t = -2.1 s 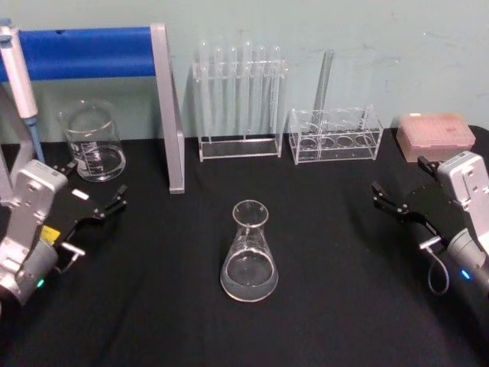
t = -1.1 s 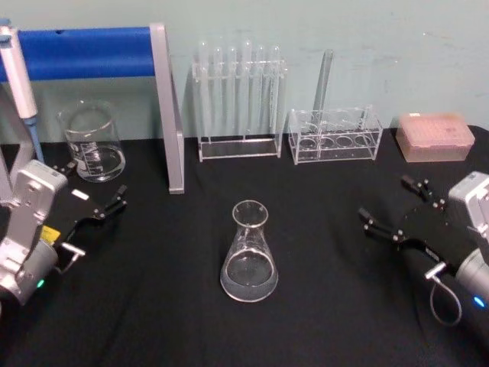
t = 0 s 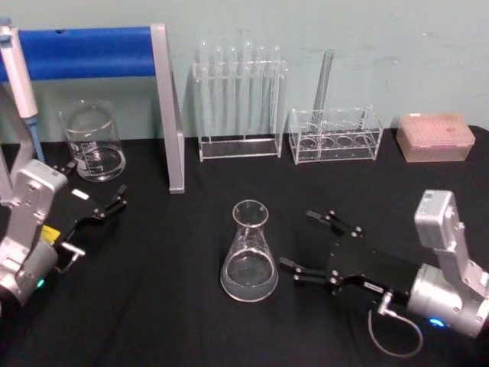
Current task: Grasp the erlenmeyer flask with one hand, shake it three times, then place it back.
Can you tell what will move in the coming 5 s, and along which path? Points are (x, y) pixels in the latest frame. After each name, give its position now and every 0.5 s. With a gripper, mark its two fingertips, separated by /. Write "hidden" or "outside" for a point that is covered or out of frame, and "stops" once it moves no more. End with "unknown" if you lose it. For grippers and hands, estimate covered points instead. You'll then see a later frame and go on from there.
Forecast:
glass erlenmeyer flask: (249, 253) (249, 253) (249, 253) (249, 253) (249, 253) (249, 253) (249, 253) (250, 252) (270, 217) (304, 160) (325, 143)
robot's right gripper: (286, 262)/(312, 218) (253, 249)/(278, 211) (238, 243)/(263, 205) (234, 243)/(259, 204) (234, 243)/(259, 204) (234, 242)/(258, 205) (239, 233)/(252, 212) (240, 231)/(252, 214) (247, 202)/(260, 185) (299, 124)/(319, 114) (333, 111)/(354, 104)

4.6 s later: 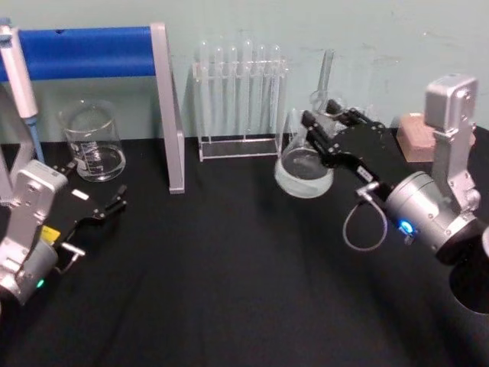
glass erlenmeyer flask: (310, 148) (329, 142) (272, 158) (267, 160) (314, 146) (370, 140) (316, 147) (287, 149) (303, 145) (343, 143) (317, 146)
robot's right gripper: (309, 119)/(329, 110) (332, 111)/(354, 104) (276, 123)/(296, 113) (203, 149)/(221, 135) (276, 121)/(297, 111) (379, 110)/(404, 105) (321, 115)/(343, 107) (223, 139)/(242, 126) (260, 124)/(280, 113) (359, 112)/(382, 106) (334, 114)/(356, 107)

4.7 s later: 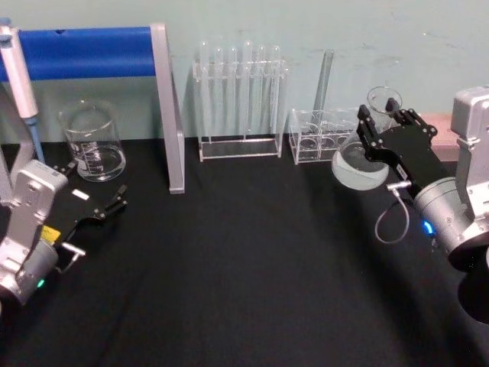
glass erlenmeyer flask: (366, 142) (285, 148) (232, 160) (299, 147) (328, 145) (305, 155) (268, 166) (259, 174) (255, 195) (252, 219) (248, 232)
robot's right gripper: (368, 112)/(391, 107) (280, 121)/(301, 112) (217, 136)/(236, 123) (291, 115)/(312, 106) (365, 114)/(388, 108) (301, 127)/(321, 118) (257, 139)/(276, 128) (255, 146)/(273, 134) (249, 169)/(265, 155) (245, 194)/(260, 179) (241, 208)/(255, 193)

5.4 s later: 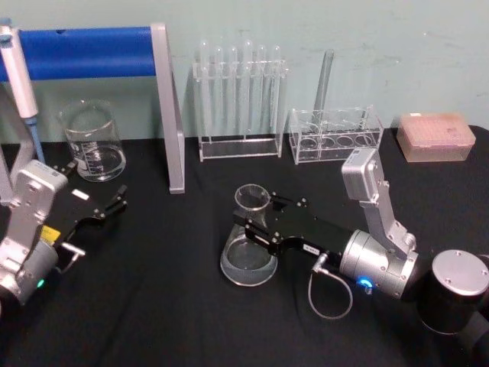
robot's right gripper: (241, 214)/(254, 199) (240, 219)/(253, 203) (242, 220)/(255, 204) (242, 221)/(255, 205) (242, 221)/(255, 206) (238, 228)/(259, 204) (235, 232)/(264, 198) (235, 232)/(264, 198) (240, 236)/(268, 201) (279, 230)/(311, 199) (343, 185)/(387, 168)

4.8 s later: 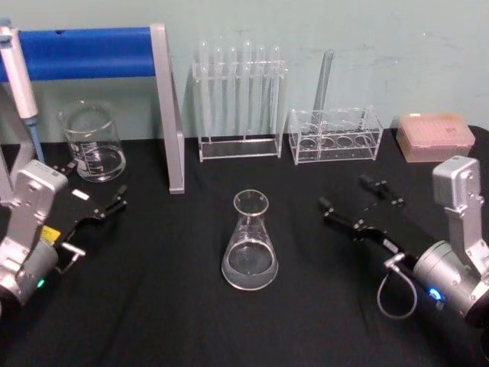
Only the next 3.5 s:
robot's right gripper: (324, 204)/(363, 182) (346, 184)/(390, 173) (330, 190)/(372, 179) stops

